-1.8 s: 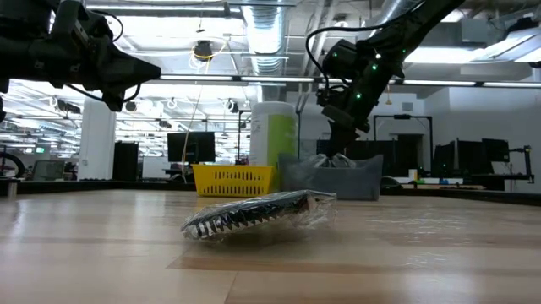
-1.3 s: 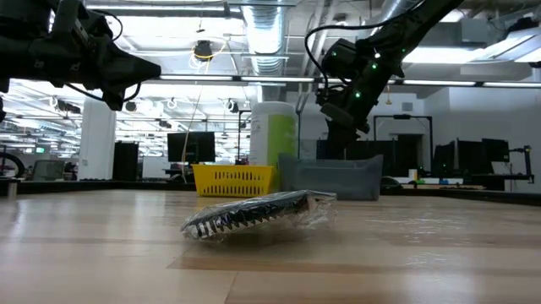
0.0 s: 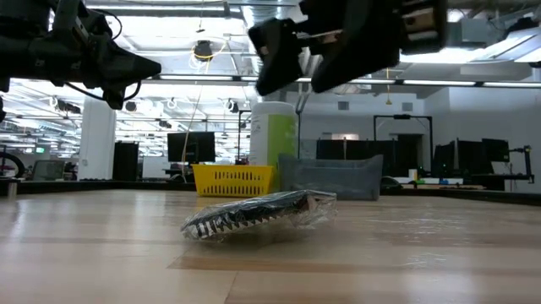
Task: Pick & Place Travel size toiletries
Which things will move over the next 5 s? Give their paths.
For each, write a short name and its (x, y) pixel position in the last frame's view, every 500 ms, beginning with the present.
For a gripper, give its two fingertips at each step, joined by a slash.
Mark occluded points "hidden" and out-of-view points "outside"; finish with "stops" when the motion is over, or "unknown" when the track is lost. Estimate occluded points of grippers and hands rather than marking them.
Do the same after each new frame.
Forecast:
plastic-wrapped round hairbrush: (258, 214) (258, 214) (218, 217) (235, 200) (263, 107) (315, 114) (322, 159) (325, 177) stops
robot's right gripper: (313, 81)/(267, 87) (341, 185)/(263, 169) (281, 224)/(248, 208) (265, 194)/(264, 194) (271, 76)/(271, 76) (323, 89)/(323, 89) (317, 151)/(317, 151) (320, 140)/(320, 141) (365, 5)/(362, 14) (396, 21)/(396, 21) (402, 68)/(402, 68)

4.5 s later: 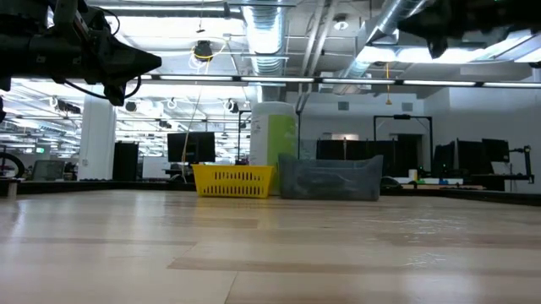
robot's left gripper: (162, 63)/(162, 63) (162, 63)/(162, 63) (162, 63)/(162, 63) (162, 63)/(162, 63) (162, 61)/(162, 61) (162, 60)/(162, 60) (162, 60)/(162, 60) (138, 8)/(138, 8) outside (127, 26)/(126, 26) (134, 66)/(134, 66)
robot's right gripper: (397, 25)/(397, 25) (403, 69)/(403, 69) (413, 25)/(413, 25) (430, 29)/(430, 29) (421, 78)/(421, 78) (419, 84)/(419, 84) stops

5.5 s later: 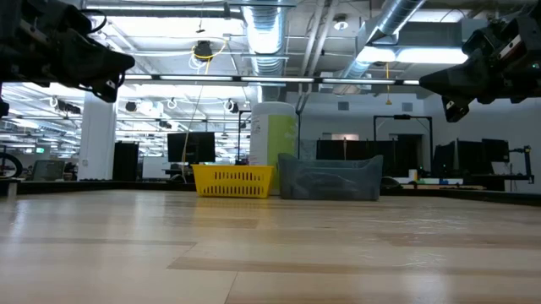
robot's left gripper: (133, 64)/(133, 64) (135, 72)/(135, 72) (136, 83)/(136, 83) (133, 45)/(133, 45) (132, 43)/(132, 43) (134, 49)/(134, 49) (135, 64)/(135, 64) (133, 67)/(133, 67) (133, 66)/(133, 66) stops

